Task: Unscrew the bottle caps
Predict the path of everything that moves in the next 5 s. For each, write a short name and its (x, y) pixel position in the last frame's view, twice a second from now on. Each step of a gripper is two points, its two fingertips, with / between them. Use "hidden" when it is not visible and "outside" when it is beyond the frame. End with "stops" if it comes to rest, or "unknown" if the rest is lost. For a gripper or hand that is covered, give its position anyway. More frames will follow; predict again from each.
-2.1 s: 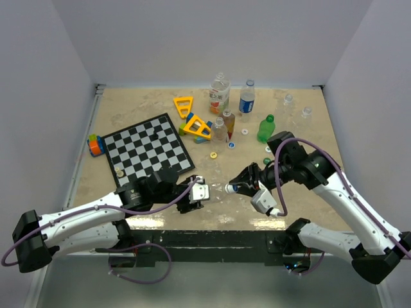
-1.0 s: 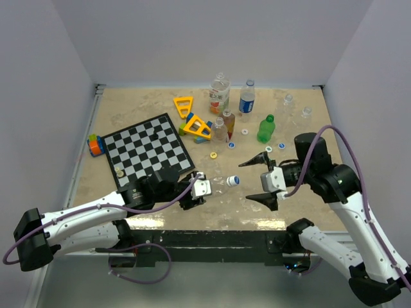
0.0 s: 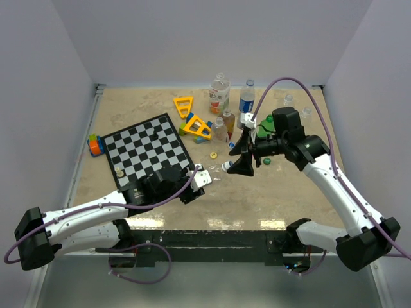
clear plastic bottle: (211, 174) (210, 173) (210, 173) (211, 173) (211, 173) (211, 171) (211, 171) (215, 173) (220, 175) (226, 176) (230, 171)
white and blue bottle cap: (227, 166) (226, 166) (227, 166) (229, 167) (240, 169) hidden hidden hidden hidden hidden hidden
robot's left gripper: (197, 177)/(203, 190) (196, 176)/(202, 189) (198, 176)/(203, 189) (198, 176)/(204, 190) (198, 175)/(204, 189) (197, 174)/(203, 187) (197, 173)/(203, 187) (197, 173)/(203, 187) (200, 176)/(205, 190) (223, 183)/(226, 197) (228, 182)/(231, 196)
robot's right gripper: (227, 170)/(229, 154) (227, 168)/(228, 160) (229, 170)/(227, 162) (232, 169)/(229, 161) (240, 171)/(236, 165) (268, 155)/(270, 148) (283, 158)/(286, 153) (279, 162)/(286, 152) (275, 166)/(279, 142) (240, 186)/(231, 159) (236, 189)/(228, 167)

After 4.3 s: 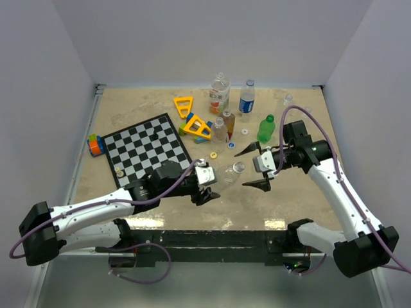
clear plastic bottle: (224, 177) (228, 172) (233, 168) (241, 162) (270, 155) (298, 147) (303, 146) stops
robot's left gripper: (216, 181)/(220, 195) (228, 183)/(231, 196) (228, 182)/(231, 196) (202, 159)/(213, 184) (174, 159)/(191, 181) (174, 159)/(191, 181) (175, 159)/(191, 181) (175, 159)/(191, 181) (175, 159)/(191, 181) (173, 158)/(190, 180) (153, 125)/(178, 136)
robot's right gripper: (243, 183)/(235, 156) (237, 189)/(228, 166) (233, 183)/(229, 172) (248, 156)/(250, 145) (288, 138)/(297, 131) (302, 141)/(311, 136) (300, 145)/(310, 139) (296, 148)/(311, 138) (300, 139)/(319, 127) (304, 131)/(325, 117) (305, 116)/(332, 101)

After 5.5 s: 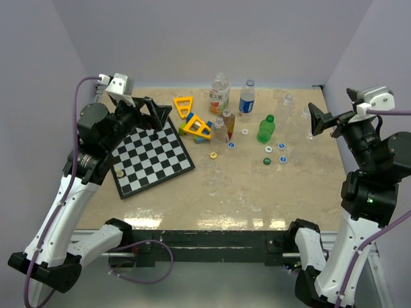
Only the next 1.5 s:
robot's left gripper: (146, 99)/(170, 106) (139, 104)/(164, 111) (137, 108)/(161, 116) (136, 109)/(161, 117)
robot's right gripper: (313, 101)/(349, 88) (322, 95)/(359, 89) (324, 99)/(364, 93) (325, 100)/(363, 96)

